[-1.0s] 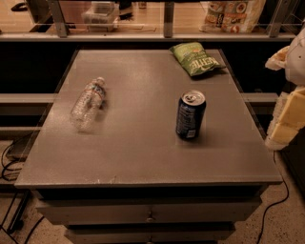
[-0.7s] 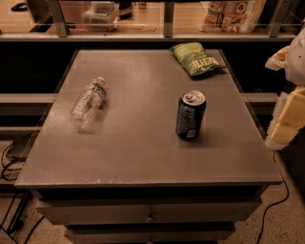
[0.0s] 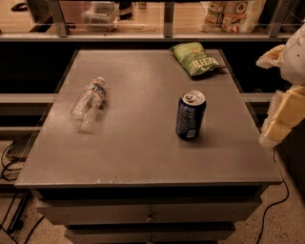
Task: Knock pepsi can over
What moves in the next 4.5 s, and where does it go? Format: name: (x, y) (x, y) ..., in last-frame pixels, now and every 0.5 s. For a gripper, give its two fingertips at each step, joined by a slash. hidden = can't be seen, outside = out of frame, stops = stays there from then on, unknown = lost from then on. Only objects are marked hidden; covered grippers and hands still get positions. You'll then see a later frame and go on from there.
blue Pepsi can: (191, 115) (191, 115) (191, 115) (190, 115) (189, 115) (190, 107) (194, 100) (195, 104) (204, 111) (203, 111)
robot gripper: (264, 143)/(258, 63) (241, 143)/(234, 70) (219, 143)/(216, 75) (199, 137)/(199, 82) (180, 124)/(183, 95) (180, 116)/(180, 88) (183, 110)/(182, 82) (184, 116)/(182, 89) (193, 124)/(191, 98) (192, 126)/(190, 97)

